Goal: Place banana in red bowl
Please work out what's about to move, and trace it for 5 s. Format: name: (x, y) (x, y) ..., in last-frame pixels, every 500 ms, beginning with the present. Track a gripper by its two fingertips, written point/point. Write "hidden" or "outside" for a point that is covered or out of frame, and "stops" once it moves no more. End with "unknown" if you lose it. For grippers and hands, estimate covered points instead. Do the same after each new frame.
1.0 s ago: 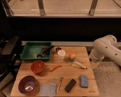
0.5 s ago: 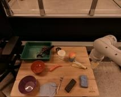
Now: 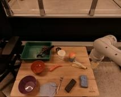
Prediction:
peeled banana: (79, 65) (79, 65) (79, 65) (79, 65) (79, 65) (79, 65) (79, 65) (79, 65) (79, 65) (77, 65) (74, 64)
robot's right gripper: (93, 69)/(90, 58) (93, 69)/(90, 58) (93, 69)/(90, 58) (90, 67)/(88, 56) (85, 67)/(85, 57) (85, 67)/(84, 58) (78, 68)/(77, 59) (78, 69)/(78, 60) (78, 67)/(78, 64) (79, 65)/(79, 64) (74, 64)/(74, 64)

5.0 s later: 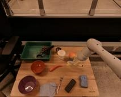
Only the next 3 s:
peeled banana: (74, 64) (69, 64) (67, 63) (57, 62) (49, 63) (44, 62) (38, 62)
robot's right gripper: (74, 64)/(74, 64) (69, 64)/(69, 64) (68, 64)/(68, 63) (57, 63)/(56, 62) (51, 63)/(51, 62) (49, 62)/(49, 62) (41, 64)/(38, 59)

